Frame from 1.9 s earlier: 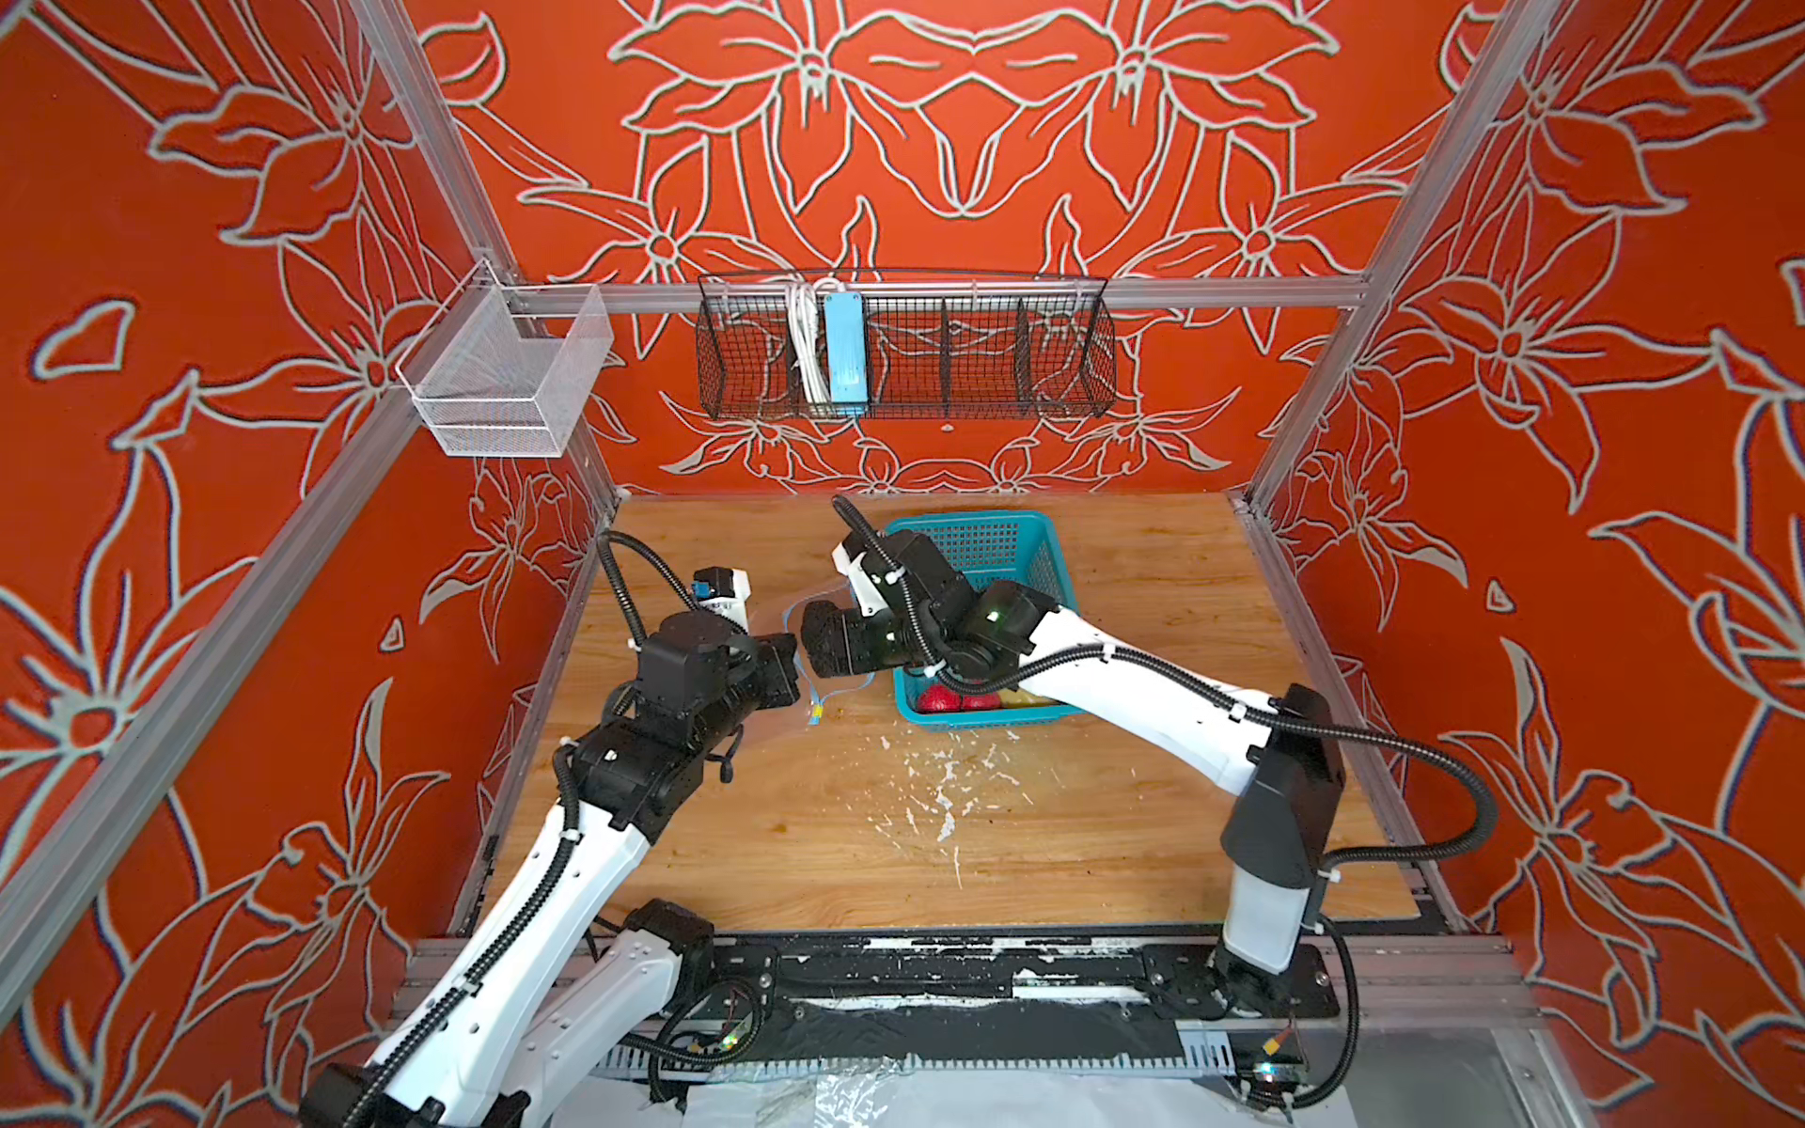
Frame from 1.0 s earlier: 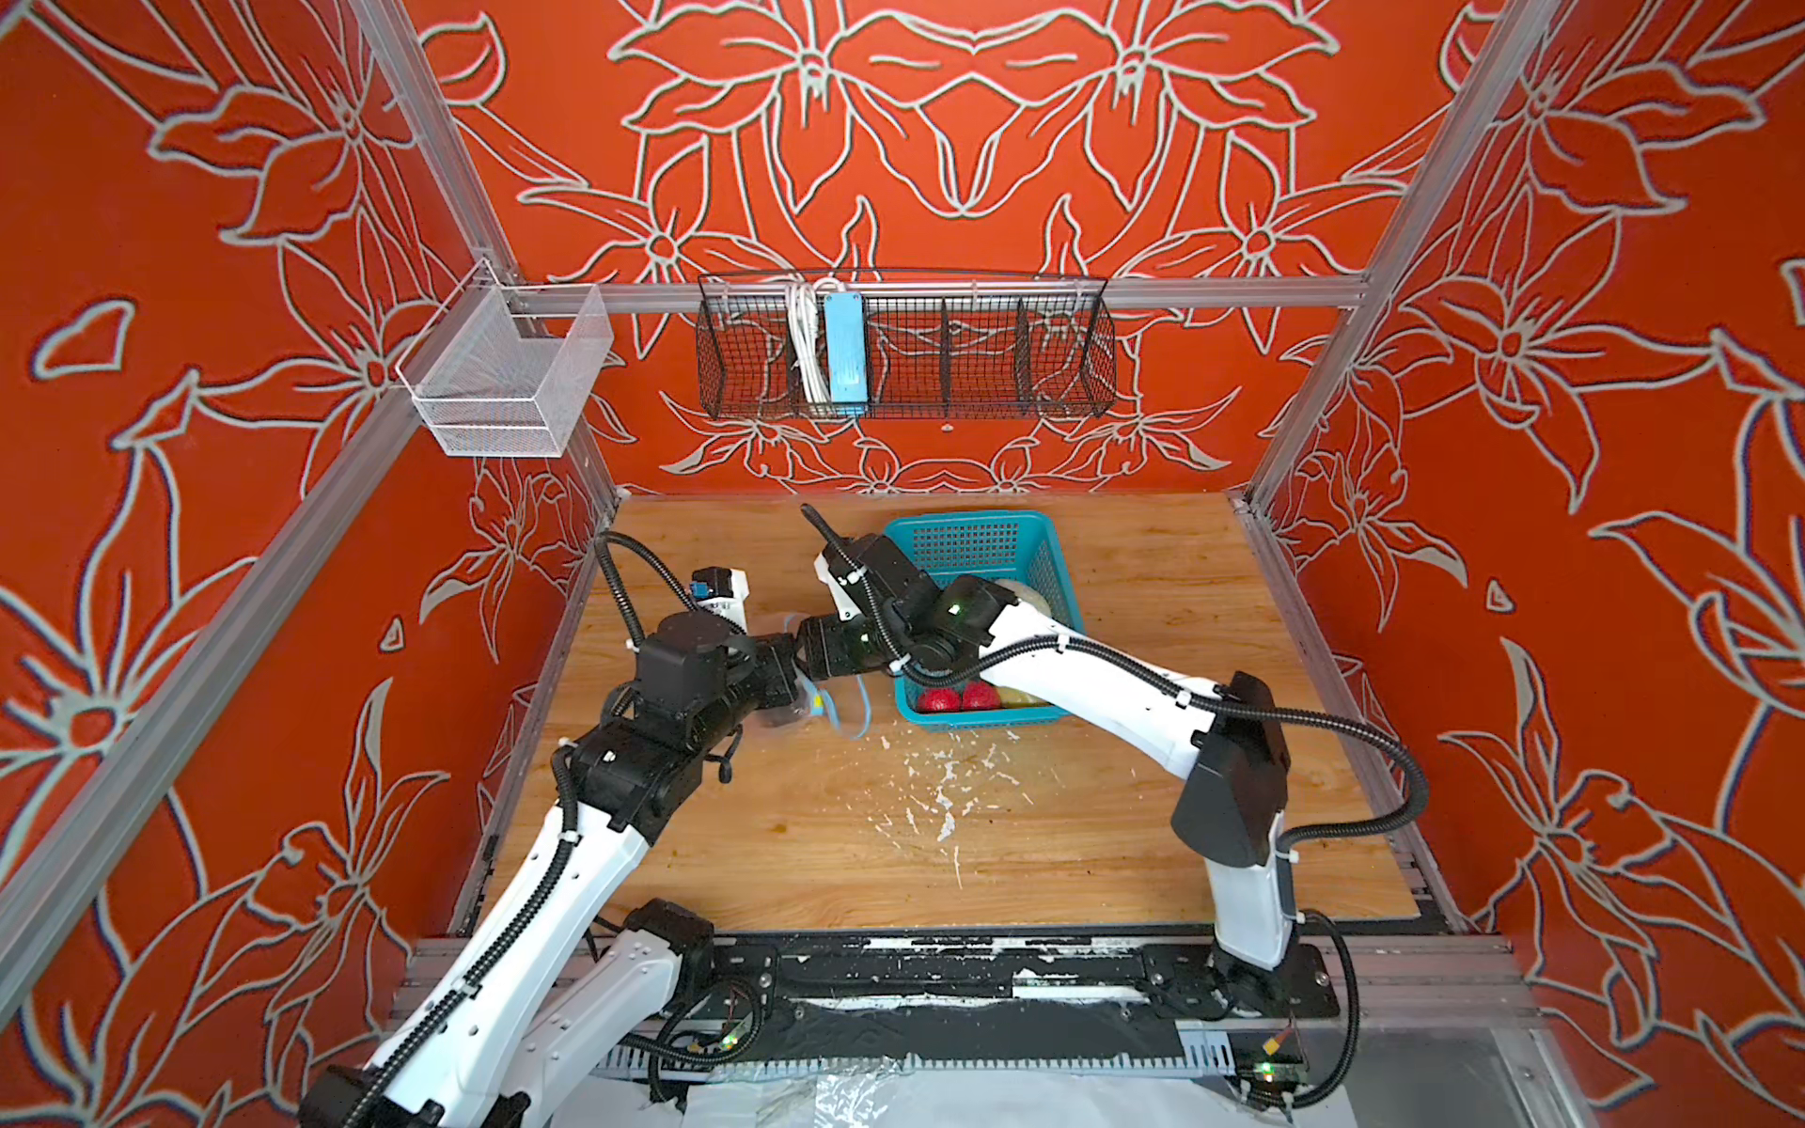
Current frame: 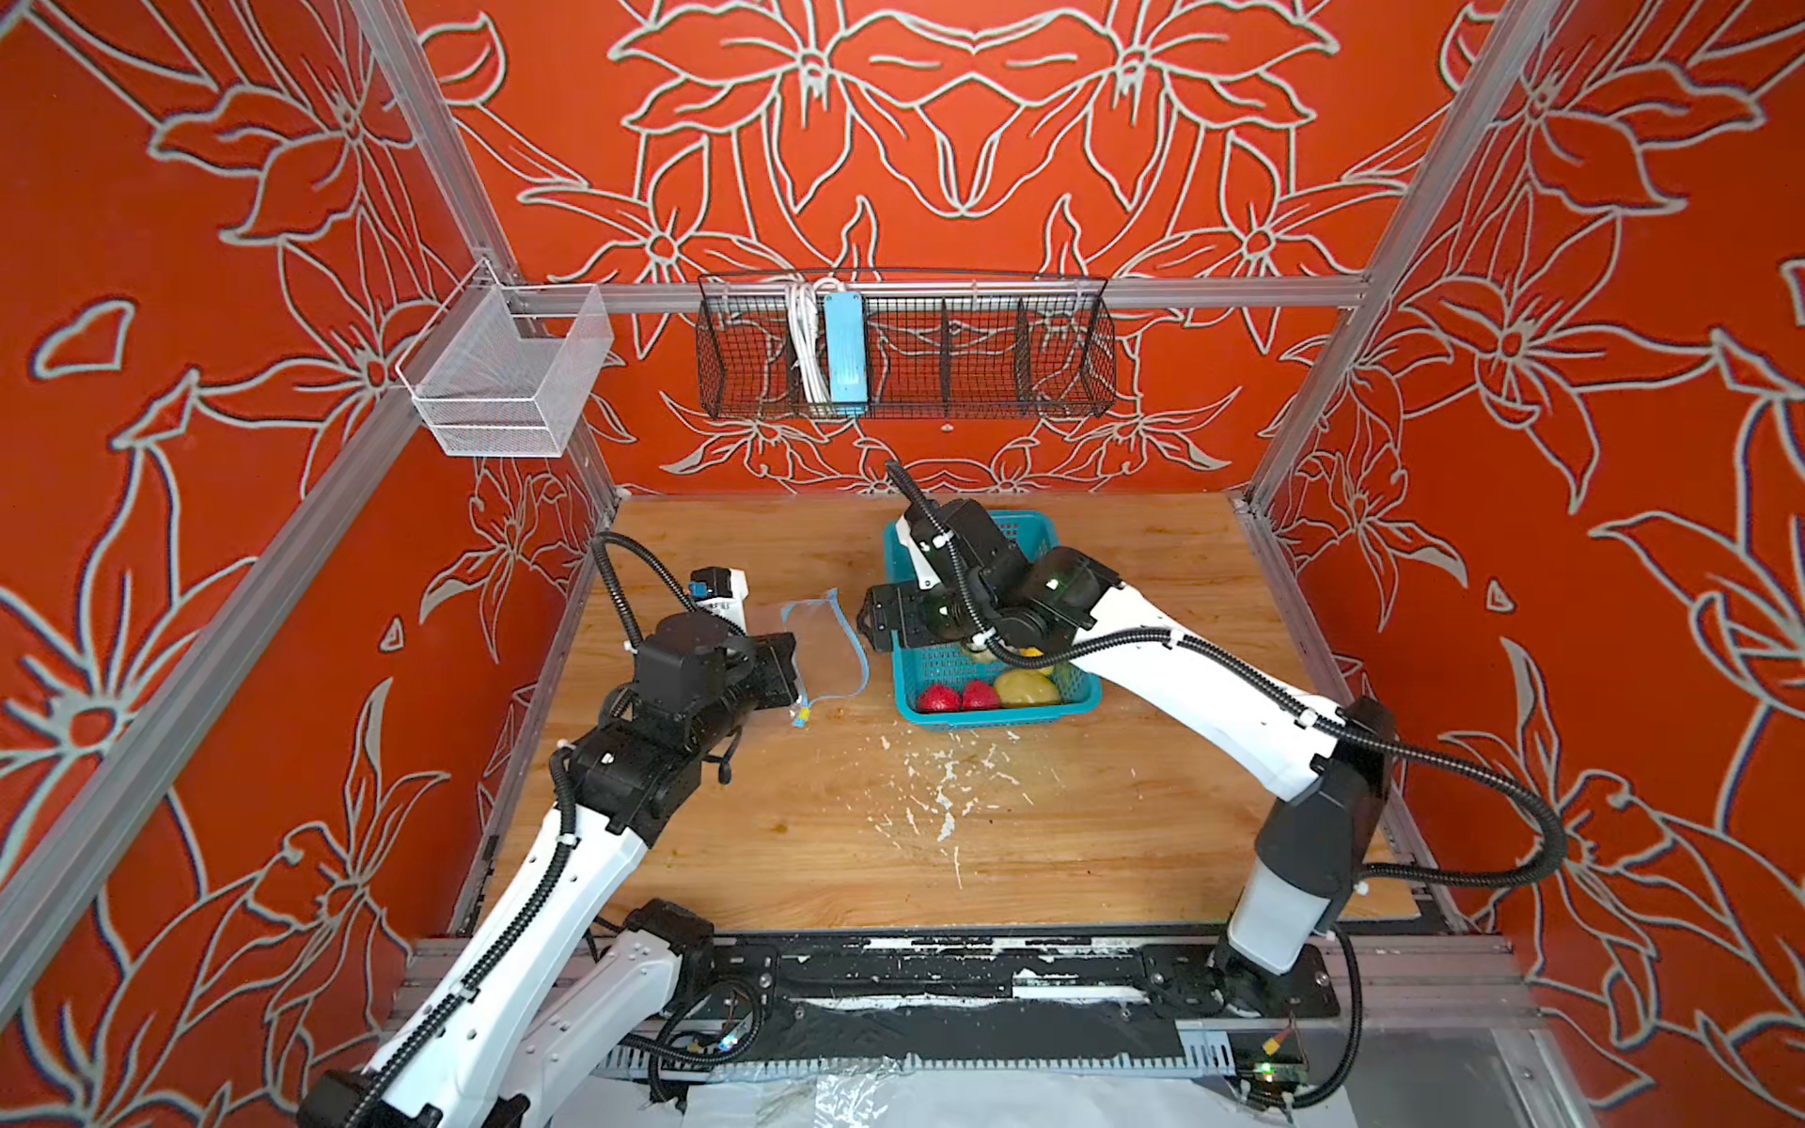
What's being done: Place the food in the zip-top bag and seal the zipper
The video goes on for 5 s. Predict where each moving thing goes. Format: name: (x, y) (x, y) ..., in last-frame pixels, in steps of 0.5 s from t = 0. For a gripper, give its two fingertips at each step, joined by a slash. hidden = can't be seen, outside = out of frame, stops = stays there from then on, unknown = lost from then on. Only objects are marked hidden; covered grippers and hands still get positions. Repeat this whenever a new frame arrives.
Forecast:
green cabbage: (990, 637) (990, 637) (990, 637) (990, 637) (990, 637) (989, 636) (987, 632) (984, 629) (987, 629) (985, 615) (983, 602)
right gripper: (860, 595)/(863, 643) (891, 605)/(912, 640) (922, 616)/(961, 637) (953, 626)/(1010, 634) (962, 633)/(1017, 642) (966, 635)/(1019, 644) (967, 629)/(1010, 637) (970, 626)/(1010, 634) (973, 623)/(1010, 634) (978, 607)/(1011, 627) (986, 590)/(1010, 621)

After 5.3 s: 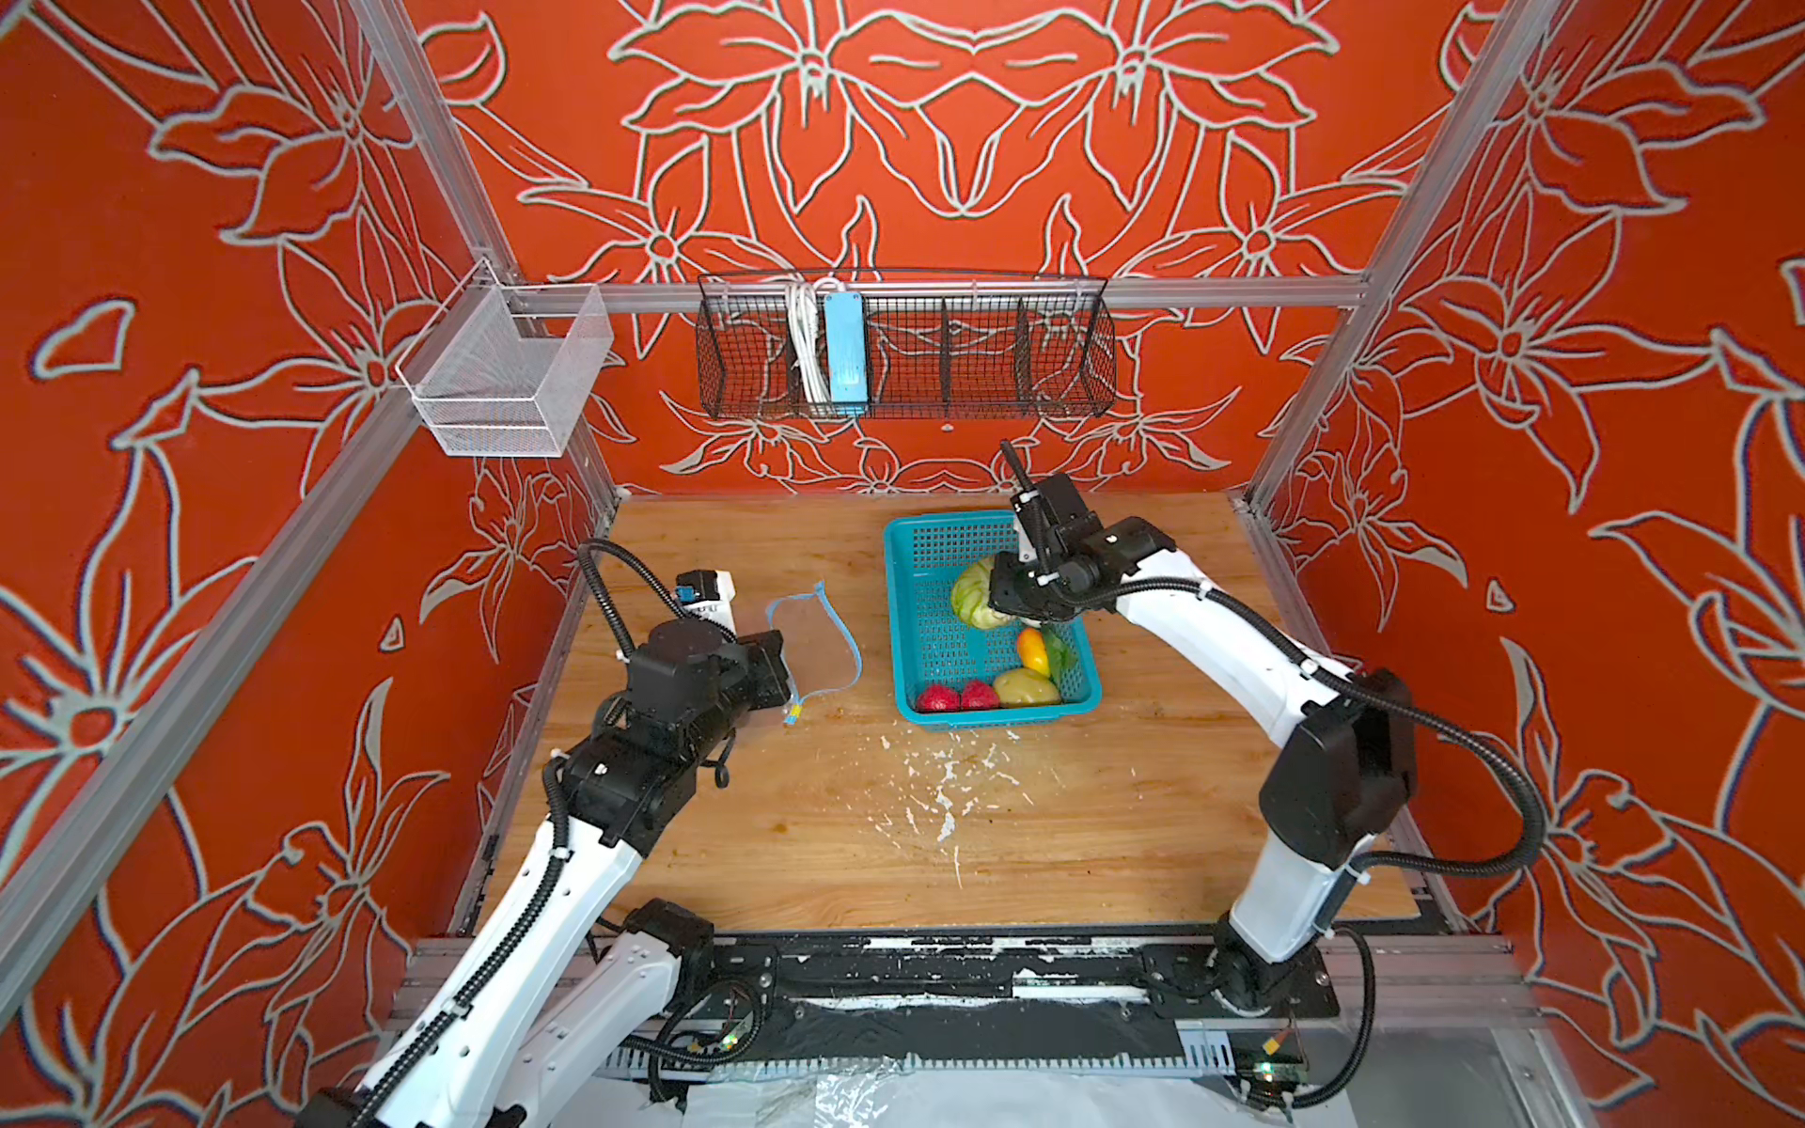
green cabbage: (981, 595) (976, 586) (948, 584) (907, 592) (864, 608) (831, 627) (810, 642) (793, 655) (785, 691) (778, 709) (776, 711)
right gripper: (993, 578)/(1007, 618) (992, 569)/(999, 610) (966, 569)/(970, 611) (928, 580)/(931, 622) (887, 597)/(891, 639) (853, 614)/(859, 658) (828, 623)/(834, 668) (803, 628)/(809, 673) (779, 623)/(787, 674) stops

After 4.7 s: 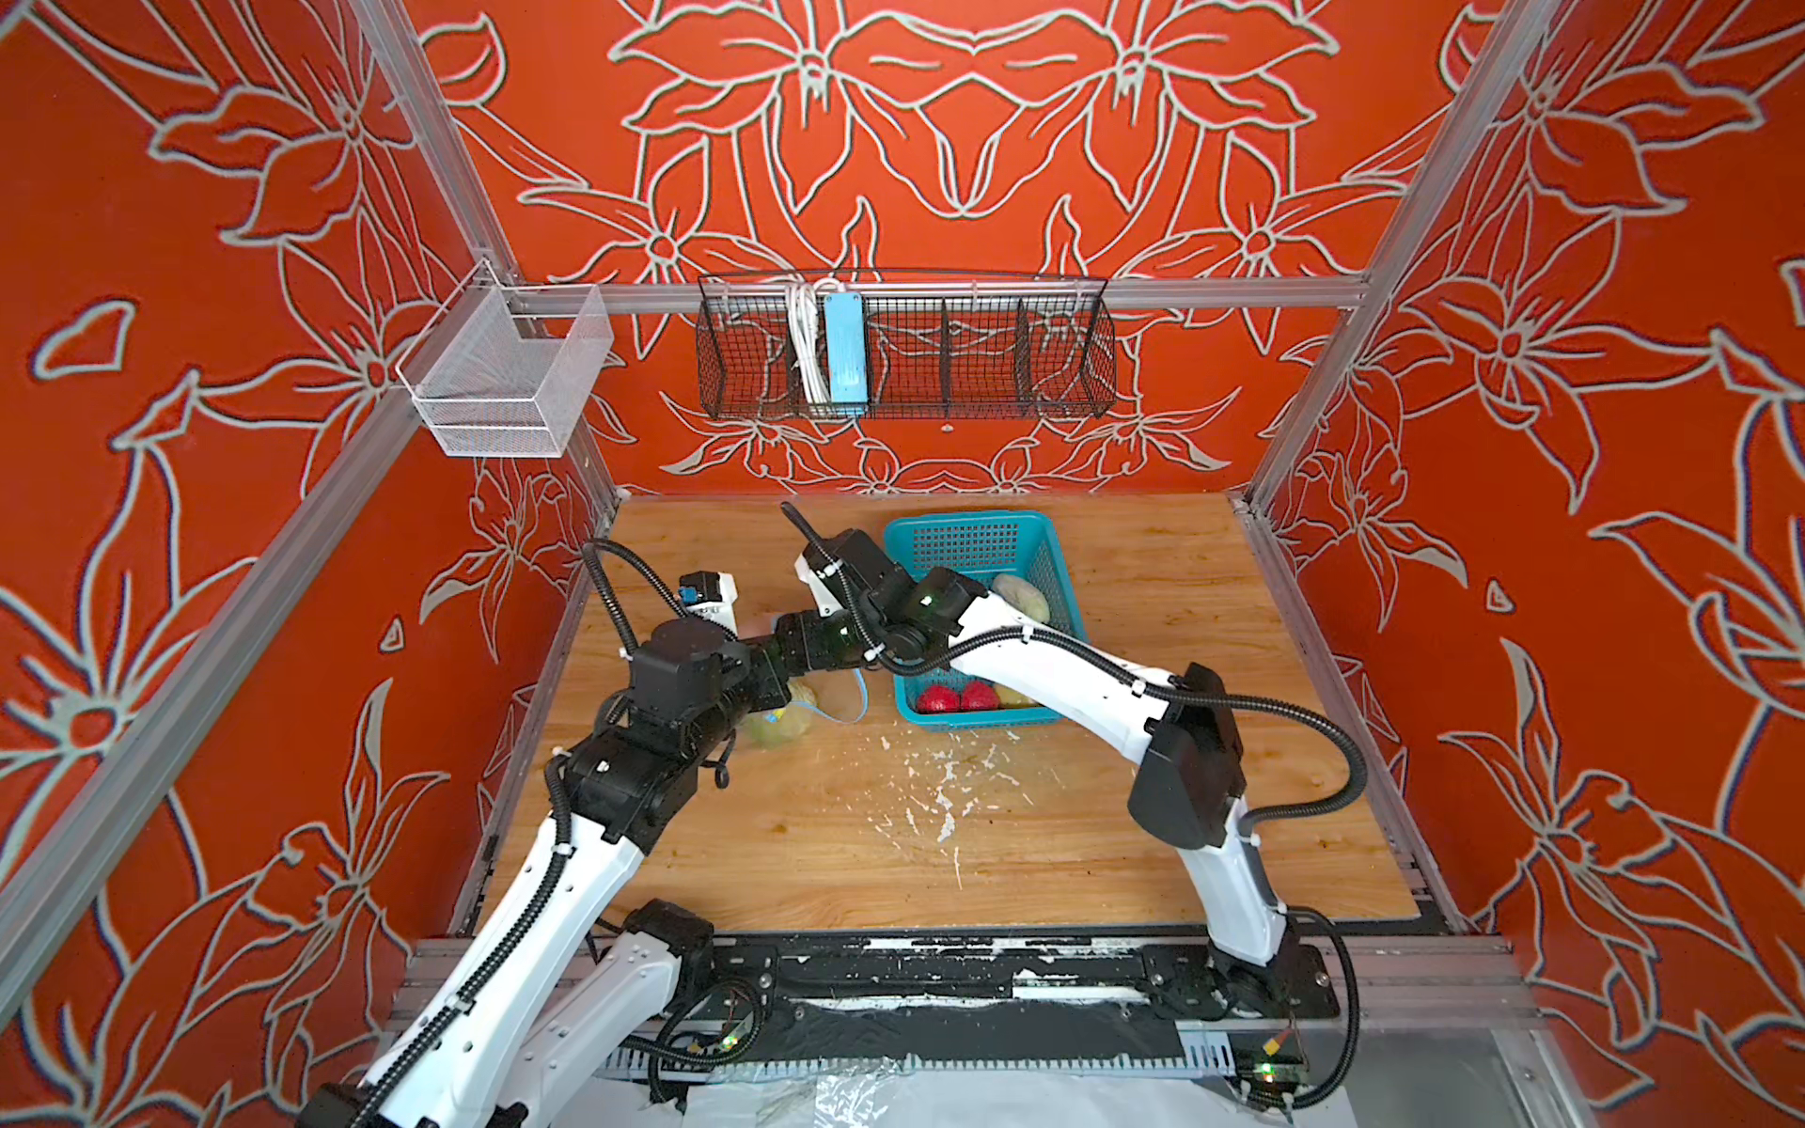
right gripper: (776, 620)/(784, 674) (791, 620)/(798, 674) (821, 614)/(826, 666) (863, 603)/(869, 652) (901, 600)/(910, 644) (924, 625)/(948, 652) (946, 651)/(986, 659) (955, 674)/(1004, 673) (954, 690)/(1004, 687) (958, 689)/(1000, 688) (952, 667)/(992, 671)

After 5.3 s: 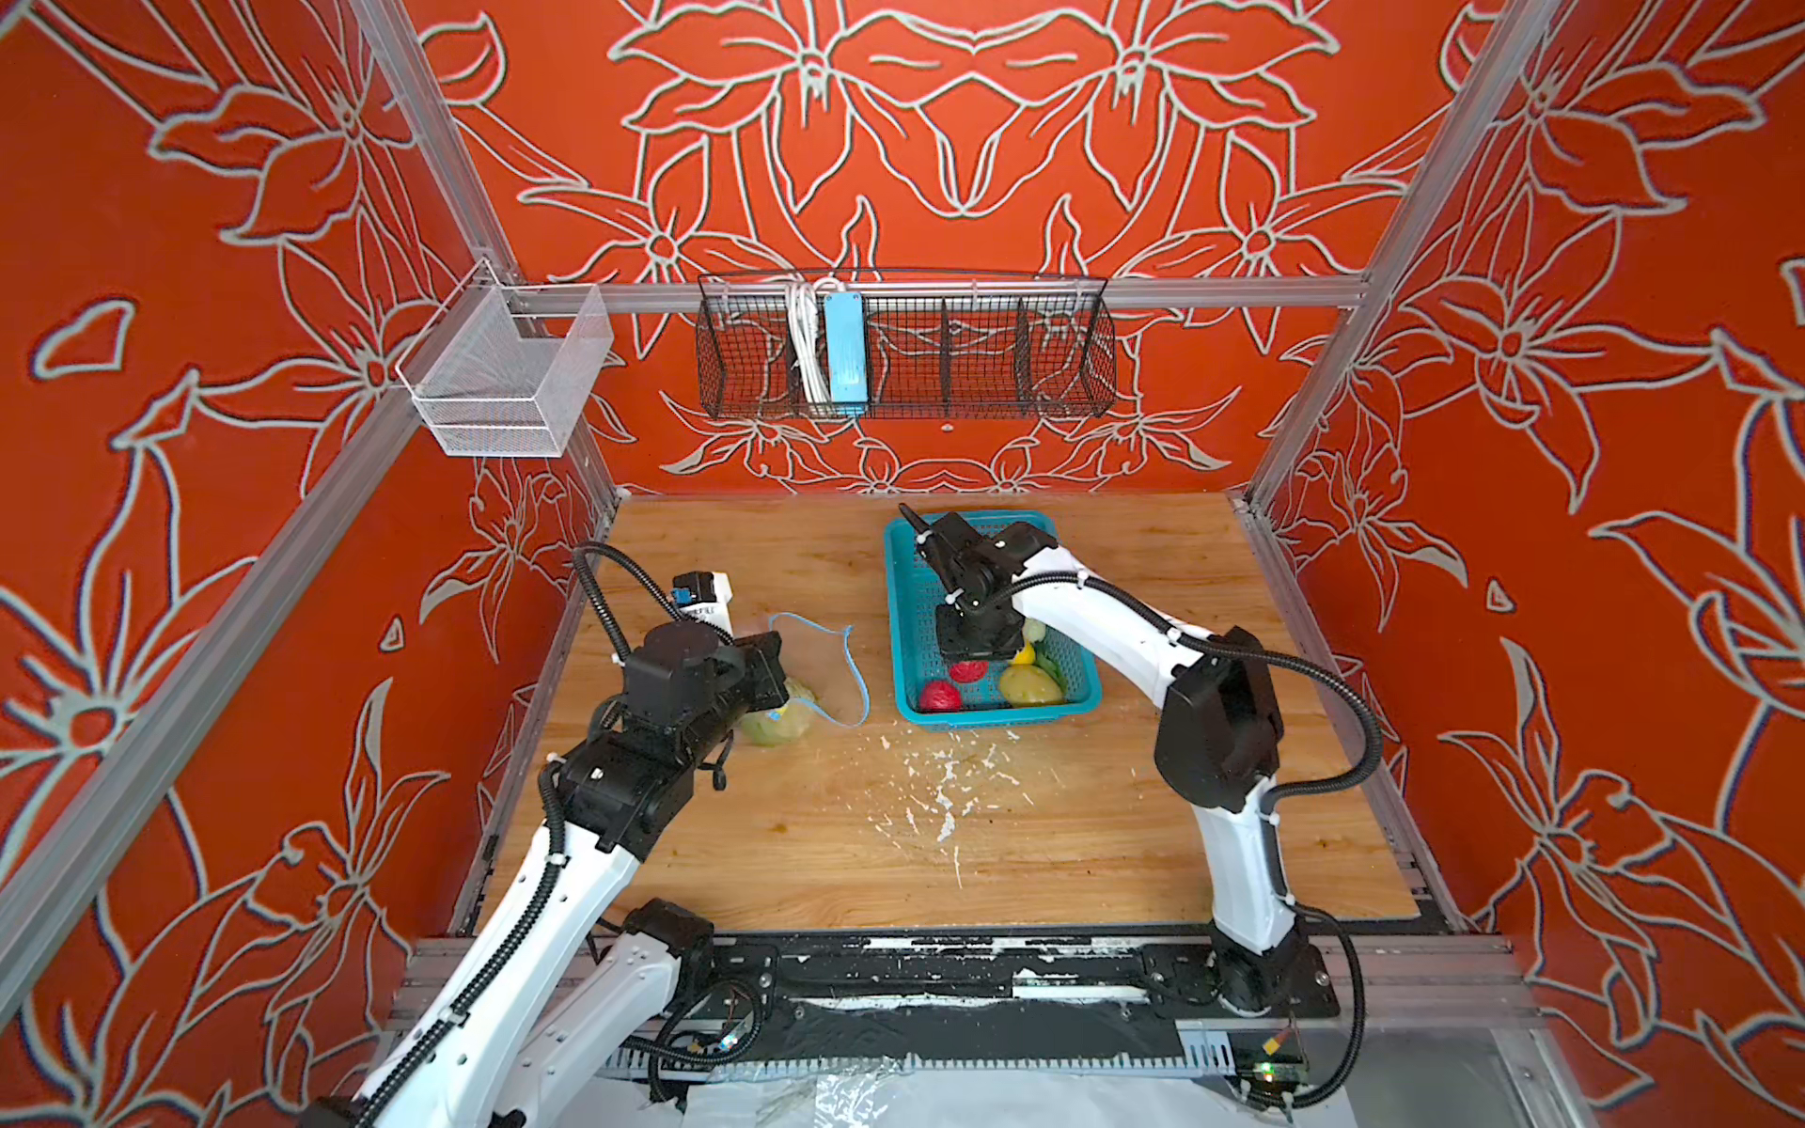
red fruit: (967, 666) (938, 640) (908, 615) (858, 628) (829, 647) (811, 656) (801, 650) (797, 642) (793, 640) (807, 666) (817, 680)
right gripper: (948, 651)/(987, 660) (929, 620)/(952, 644) (911, 589)/(917, 629) (861, 607)/(867, 647) (831, 628)/(837, 667) (812, 634)/(817, 674) (800, 629)/(805, 670) (794, 622)/(800, 664) (787, 615)/(794, 661) (781, 609)/(790, 662) (797, 614)/(803, 667)

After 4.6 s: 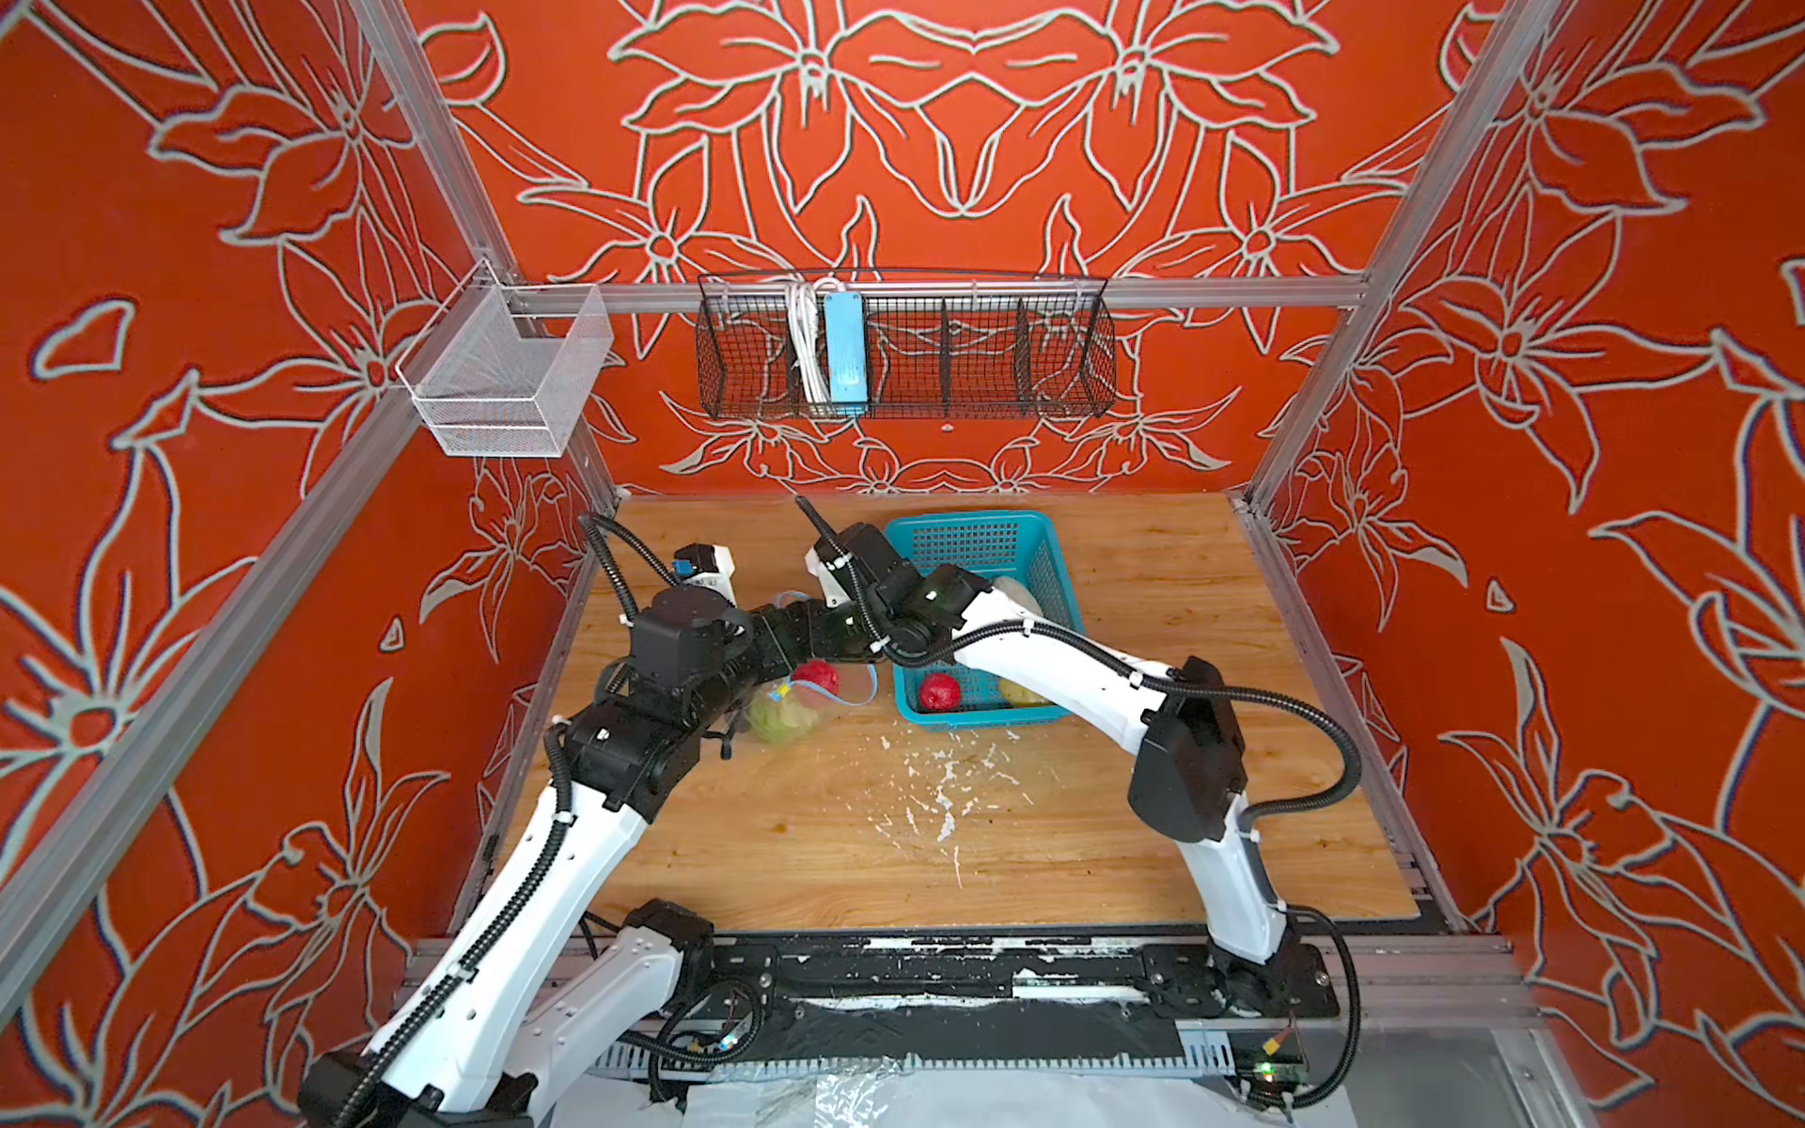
right gripper: (781, 609)/(790, 663) (801, 615)/(807, 668) (821, 615)/(826, 668) (860, 604)/(866, 657) (894, 601)/(905, 651) (907, 633)/(938, 660) (918, 662)/(964, 668) (921, 677)/(969, 677) stops

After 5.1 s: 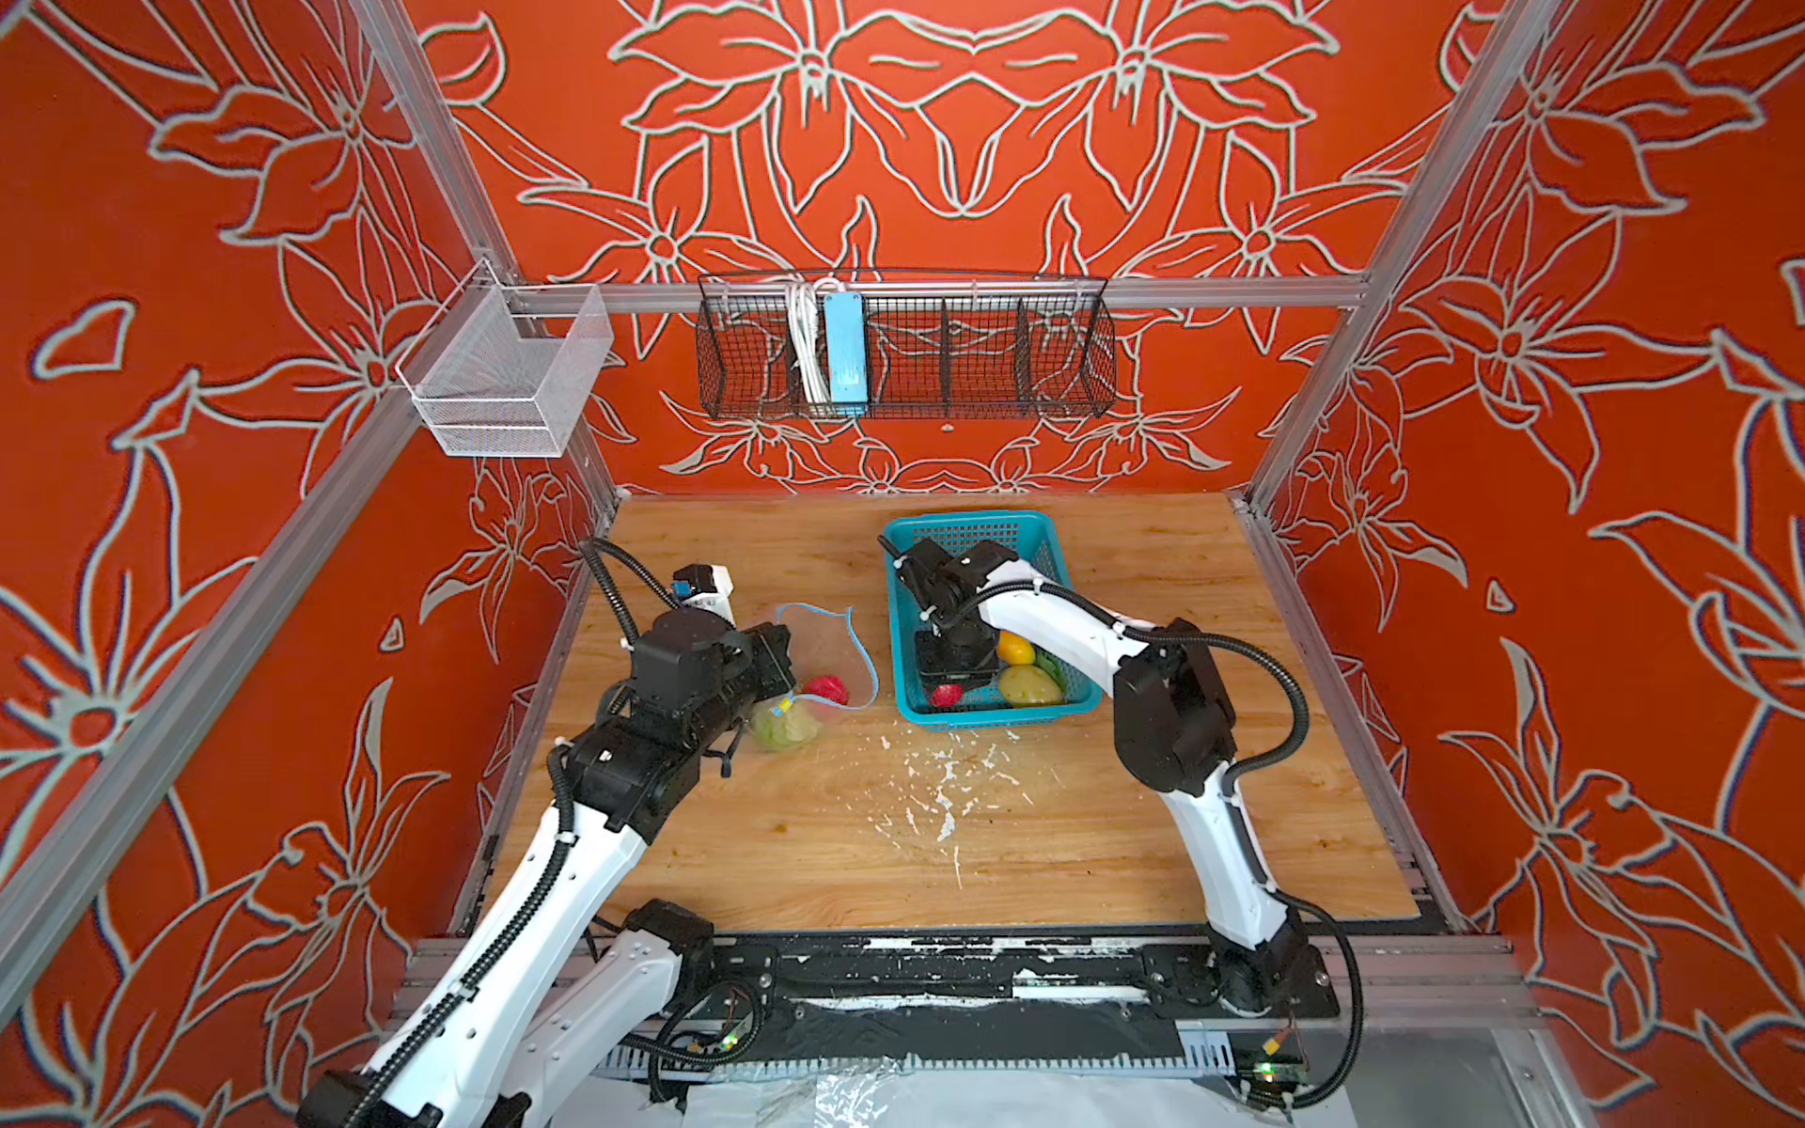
red fruit: (945, 688) (945, 683) (945, 669) (945, 656) (940, 640) (922, 620) (874, 626) (821, 649) (787, 646) (797, 654) (807, 663)
right gripper: (925, 685)/(965, 685) (925, 678)/(965, 681) (927, 663)/(965, 668) (932, 644)/(962, 659) (936, 618)/(952, 650) (924, 600)/(931, 639) (877, 609)/(883, 649) (823, 632)/(829, 671) (784, 629)/(790, 668) (791, 634)/(800, 678) (798, 640)/(809, 688)

